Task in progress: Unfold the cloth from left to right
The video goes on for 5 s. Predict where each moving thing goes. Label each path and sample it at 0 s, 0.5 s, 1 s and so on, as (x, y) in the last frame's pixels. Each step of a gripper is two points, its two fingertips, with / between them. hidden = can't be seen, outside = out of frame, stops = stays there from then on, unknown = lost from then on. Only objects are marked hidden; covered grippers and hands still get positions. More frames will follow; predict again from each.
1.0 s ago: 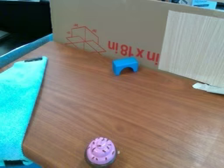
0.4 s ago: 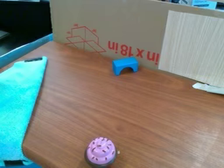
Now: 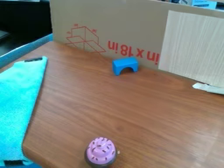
turquoise cloth: (16, 106) (16, 106) (16, 106) (16, 106) (16, 106) (15, 105) (16, 105) (16, 105) (16, 105) (17, 105) (23, 100)
black robot gripper: outside outside outside outside outside outside outside outside outside (23, 72)/(29, 72) (48, 78)/(54, 78)

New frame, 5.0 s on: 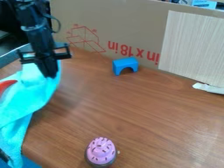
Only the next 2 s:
turquoise cloth: (23, 100) (32, 100) (40, 100) (49, 99) (51, 99)
red chili pepper: (3, 88) (4, 89) (6, 89) stops
black robot gripper: (48, 78)/(54, 78) (68, 84)/(75, 84) (89, 91)/(95, 91) (110, 98)/(116, 98) (106, 95)/(124, 95)

